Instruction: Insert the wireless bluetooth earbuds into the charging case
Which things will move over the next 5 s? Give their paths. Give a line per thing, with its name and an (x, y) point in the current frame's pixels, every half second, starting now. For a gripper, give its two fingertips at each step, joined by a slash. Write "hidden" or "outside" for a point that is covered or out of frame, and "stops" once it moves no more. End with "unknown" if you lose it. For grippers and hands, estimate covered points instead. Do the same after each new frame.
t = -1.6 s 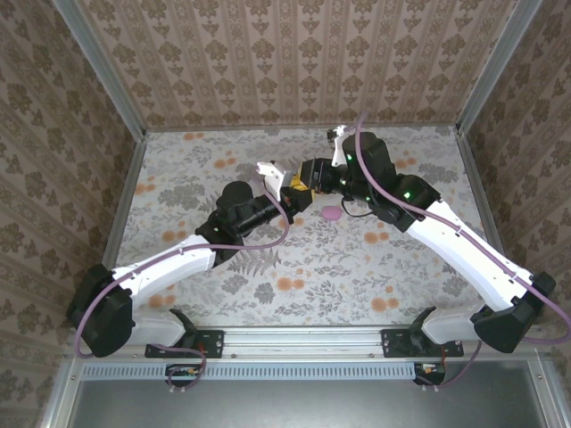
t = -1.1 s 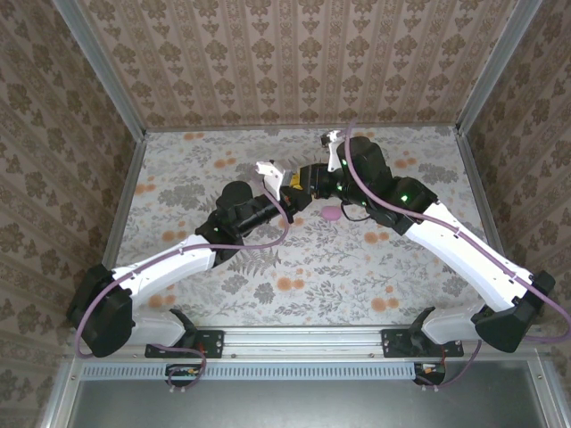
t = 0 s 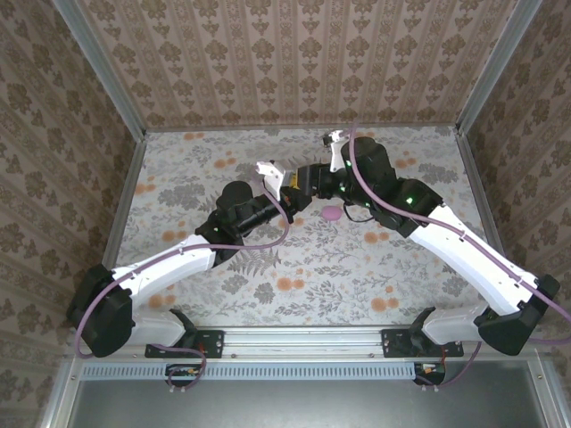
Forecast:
robot's right gripper: (299, 173)/(314, 170) (307, 167)/(316, 166) (301, 173)/(308, 172) (301, 176)/(308, 176) (305, 175)/(312, 176) (308, 176)/(315, 176) (300, 181)/(306, 181) (301, 176)/(307, 176) (300, 178)/(307, 178) (303, 181)/(311, 181) (346, 159)/(356, 163)

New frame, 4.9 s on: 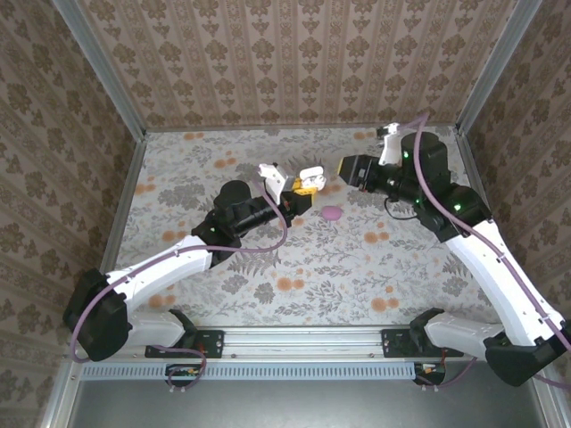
white charging case: (312, 178) (316, 184) (319, 189) (320, 193) (318, 193) (316, 213) (310, 223) (304, 232) stops
robot's left gripper: (312, 184)/(316, 190) (319, 194)/(323, 202) (320, 194)/(324, 202) (318, 191)/(322, 199) (315, 194)/(319, 198) (313, 216)/(318, 218) (309, 233)/(314, 233) (303, 235)/(309, 234) (292, 236)/(305, 233) (245, 212)/(267, 210) (192, 206)/(224, 201)
robot's right gripper: (339, 164)/(349, 166) (328, 166)/(338, 171) (320, 173)/(329, 177) (324, 179)/(333, 184) (358, 183)/(370, 189) (363, 190)/(375, 198) (365, 192)/(377, 200) (365, 192)/(377, 201) (367, 194)/(379, 203) (395, 205)/(421, 213) (393, 212)/(422, 215)

